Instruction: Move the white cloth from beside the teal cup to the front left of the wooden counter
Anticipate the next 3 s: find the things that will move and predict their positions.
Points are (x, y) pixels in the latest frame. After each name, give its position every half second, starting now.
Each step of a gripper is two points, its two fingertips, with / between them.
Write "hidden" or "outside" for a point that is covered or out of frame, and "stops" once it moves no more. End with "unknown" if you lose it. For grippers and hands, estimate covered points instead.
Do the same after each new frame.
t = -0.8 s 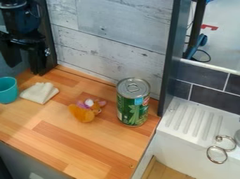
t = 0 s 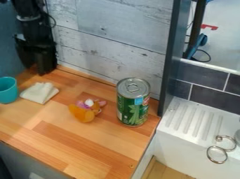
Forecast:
white cloth: (39, 93) (39, 93) (42, 101) (46, 110) (48, 130) (46, 132) (46, 133)
black robot gripper: (28, 68)/(43, 75) (28, 79)/(46, 85) (32, 93)/(49, 98) (36, 106)/(53, 112) (36, 127)/(54, 132) (21, 105)/(41, 111) (12, 92)/(33, 98)

